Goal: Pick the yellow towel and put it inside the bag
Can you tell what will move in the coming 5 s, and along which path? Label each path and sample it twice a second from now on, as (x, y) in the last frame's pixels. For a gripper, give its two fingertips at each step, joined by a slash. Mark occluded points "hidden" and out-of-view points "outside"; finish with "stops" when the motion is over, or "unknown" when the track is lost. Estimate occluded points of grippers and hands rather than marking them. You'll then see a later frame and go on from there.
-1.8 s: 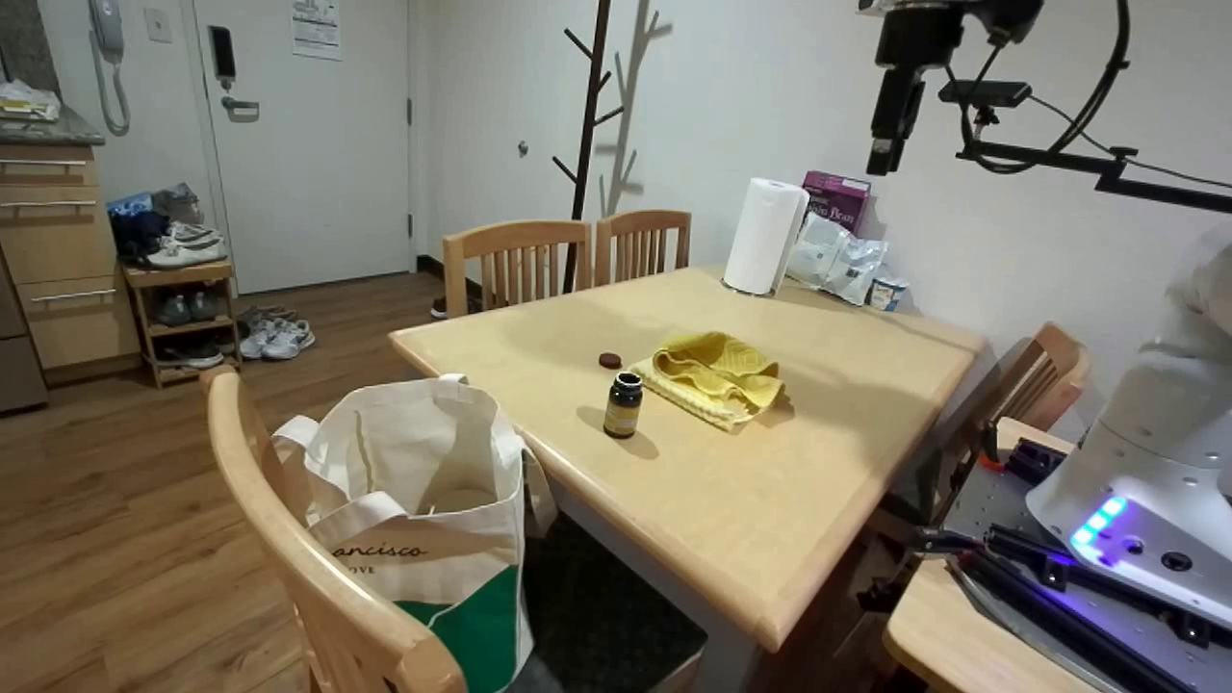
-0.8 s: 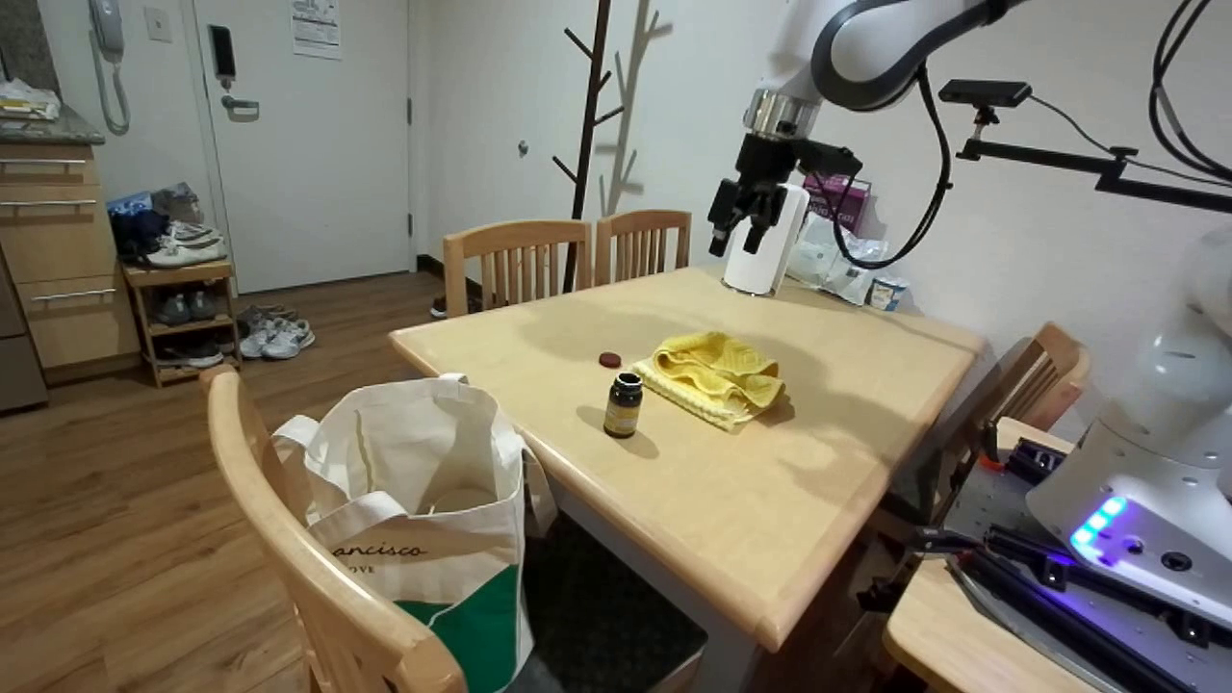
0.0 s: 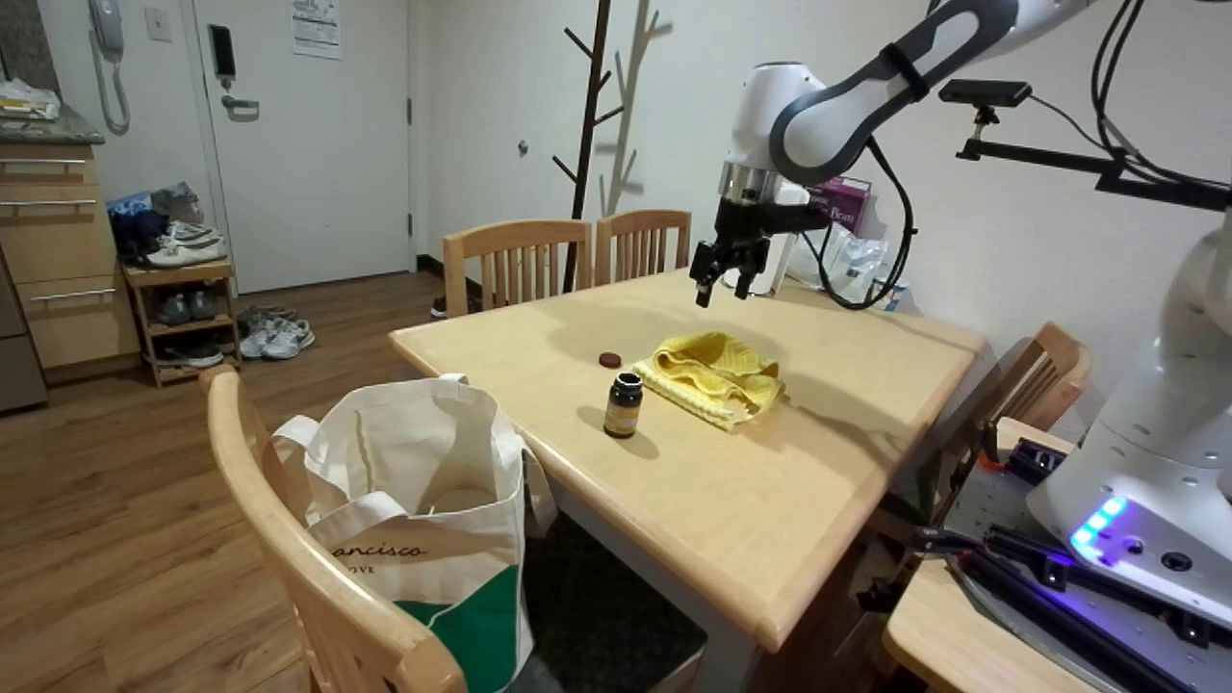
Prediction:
yellow towel: (710, 377) (710, 377) (710, 381) (705, 378) (699, 373) (699, 372) (699, 372) (699, 373) (699, 375) (695, 373) (682, 330)
gripper: (739, 298)/(703, 306) (736, 340)/(699, 347) (745, 379)/(707, 387) (734, 383)/(706, 388) (715, 355)/(707, 355) (704, 344)/(704, 344) (707, 333)/(694, 333) (721, 365)/(689, 368) (731, 383)/(698, 390) (717, 385)/(702, 388) (696, 355)/(688, 354)

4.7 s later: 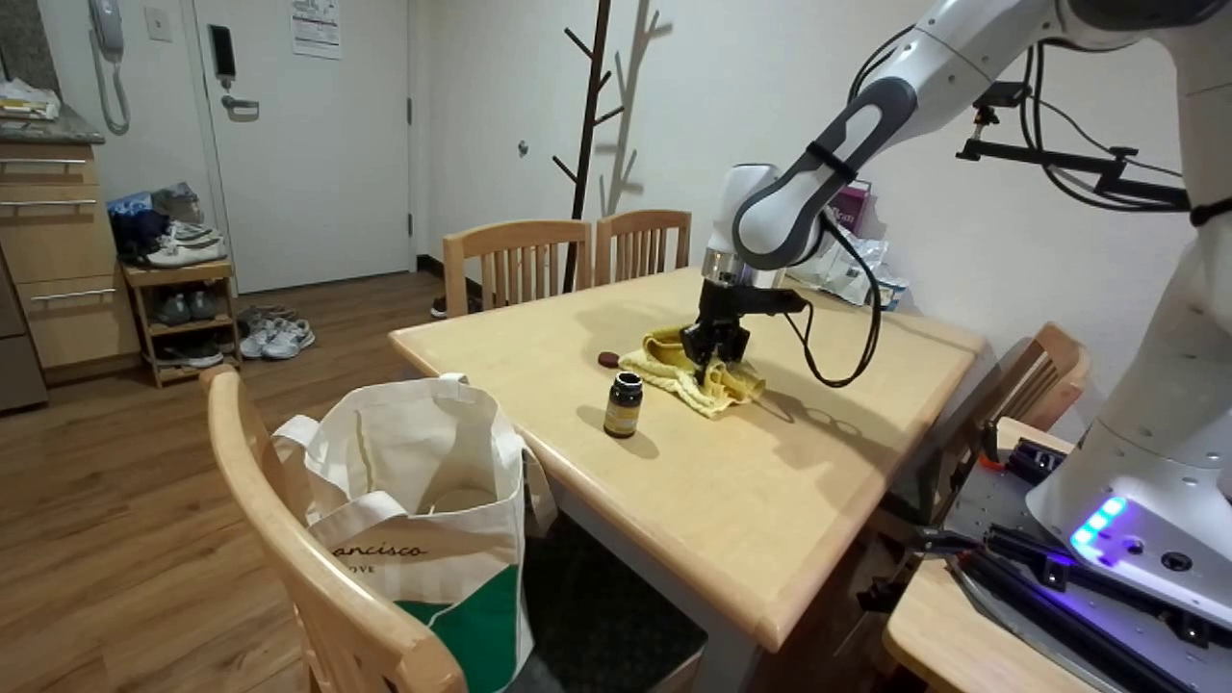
yellow towel: (693, 372) (672, 293) (640, 206) (551, 149) (499, 160) (480, 214) (463, 261) (473, 299) (500, 330) (505, 358) (499, 392)
gripper: (709, 382)/(700, 383) (690, 309)/(682, 308) (671, 210)/(664, 208) (583, 156)/(577, 153) (538, 169)/(532, 167) (516, 204)/(512, 203) (501, 248)/(499, 250) (512, 276)/(514, 281) (542, 276)/(548, 281) (531, 306)/(540, 311) (523, 317)/(532, 323)

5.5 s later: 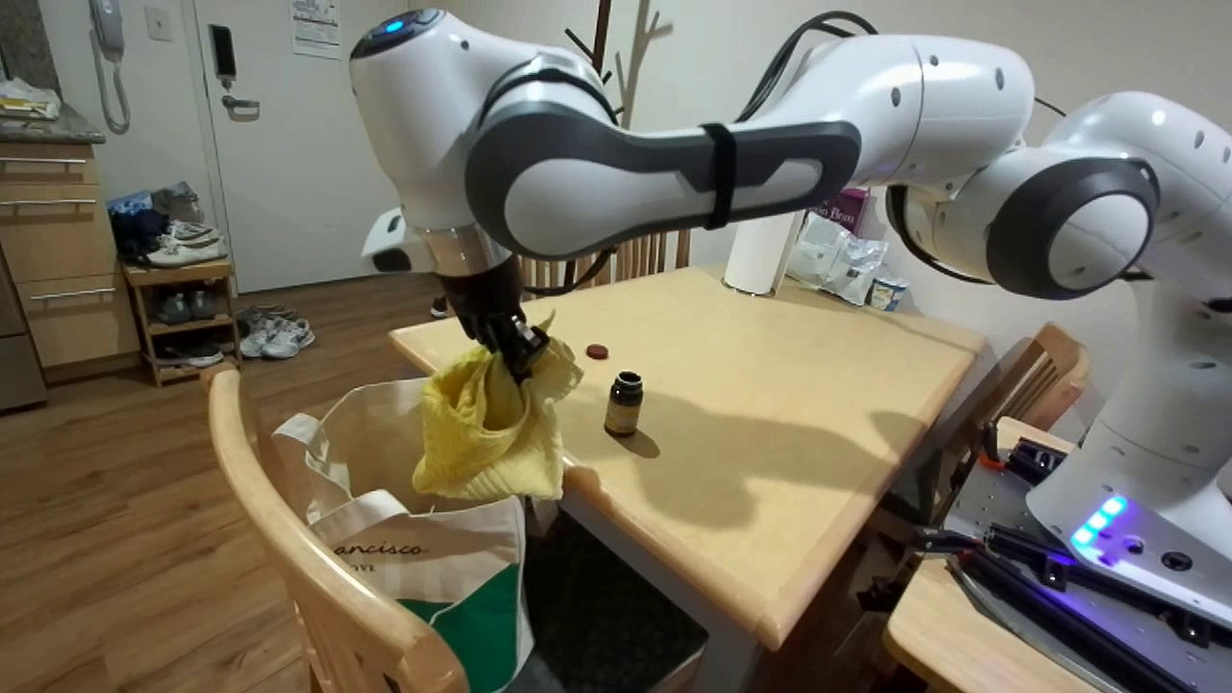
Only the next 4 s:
yellow towel: (493, 423) (474, 419) (456, 414) (445, 407) (438, 398) (432, 389) (446, 426) (432, 471) (413, 517)
gripper: (513, 370)/(522, 377) (505, 346)/(515, 355) (490, 346)/(500, 355) (435, 361)/(446, 371) (421, 351)/(431, 360) (447, 329)/(456, 338) (455, 335)/(471, 349) (460, 311)/(497, 346) (503, 264)/(535, 300)

